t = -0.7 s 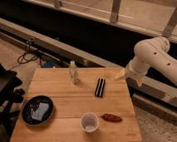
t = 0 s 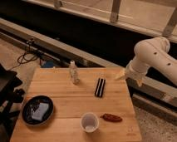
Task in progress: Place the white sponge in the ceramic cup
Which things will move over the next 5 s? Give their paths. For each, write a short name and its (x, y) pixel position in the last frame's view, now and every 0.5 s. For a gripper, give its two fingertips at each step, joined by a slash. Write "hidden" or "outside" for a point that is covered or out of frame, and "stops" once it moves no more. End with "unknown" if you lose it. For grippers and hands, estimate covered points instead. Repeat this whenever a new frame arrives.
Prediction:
robot's right gripper: (119, 81)/(140, 85) (119, 81)/(140, 85) (119, 81)/(140, 85) (119, 81)/(140, 85) (119, 81)/(141, 86) (119, 81)/(142, 86) (120, 82)/(142, 86) (120, 82)/(143, 86) (113, 83)/(136, 84) (92, 85)/(115, 85) (83, 88)/(106, 87)

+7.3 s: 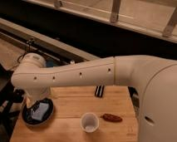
robot's right gripper: (33, 106)/(58, 98) (31, 108)/(57, 100) (30, 108)/(56, 101) (29, 108)/(54, 101) (26, 109)/(50, 102) (24, 108)/(44, 104) (27, 107)/(47, 102) (32, 105)/(47, 102) (35, 103)/(49, 100) (38, 101)/(47, 99) (27, 107)/(48, 101)

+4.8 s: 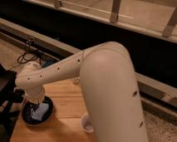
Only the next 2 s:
robot's right gripper: (32, 104)/(49, 100) (23, 113)/(44, 105) (23, 113)/(43, 105) (25, 114)/(45, 106) (28, 114)/(48, 107)

